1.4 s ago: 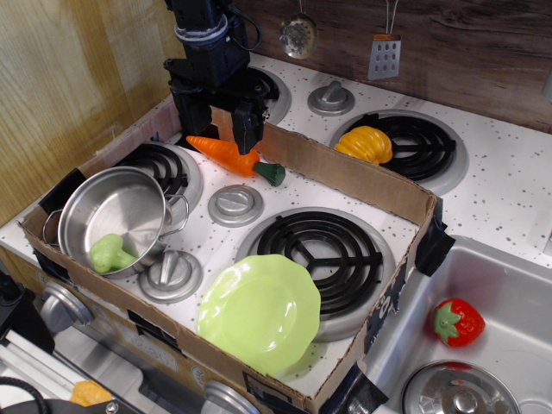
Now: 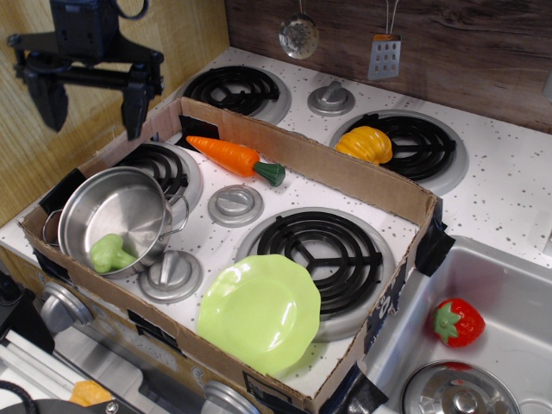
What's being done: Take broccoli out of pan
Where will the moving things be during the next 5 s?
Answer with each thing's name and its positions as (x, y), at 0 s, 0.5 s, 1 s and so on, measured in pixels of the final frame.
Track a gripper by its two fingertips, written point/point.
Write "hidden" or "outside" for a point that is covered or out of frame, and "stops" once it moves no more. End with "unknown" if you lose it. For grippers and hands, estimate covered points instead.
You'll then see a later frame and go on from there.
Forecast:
green toy broccoli: (110, 254) (110, 254) (110, 254) (114, 250) (119, 244) (123, 247) (114, 247) (98, 170) (163, 135) (223, 168) (233, 205)
black robot gripper: (56, 131)/(133, 140) (49, 181)/(124, 180) (47, 219)/(122, 213) (66, 237)/(139, 229) (91, 252)/(161, 241) (94, 261)/(155, 248) (89, 263)/(141, 256) (70, 187)/(124, 186) (135, 153)/(190, 150) (195, 186)/(247, 182) (207, 211)/(260, 208)

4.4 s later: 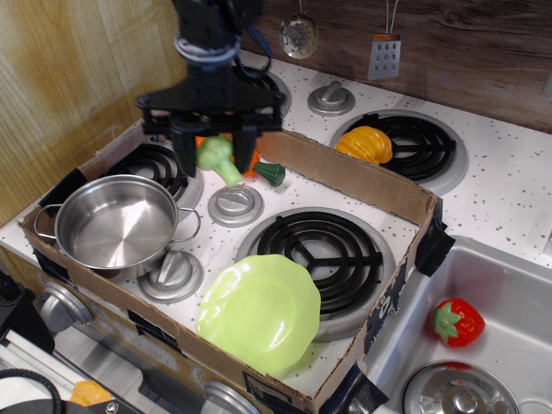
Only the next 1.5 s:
green toy broccoli: (218, 159) (236, 201) (222, 220) (207, 240)
black robot gripper: (189, 177)/(242, 173) (210, 213)/(261, 209) (196, 207)/(256, 204) (182, 200)/(251, 199)

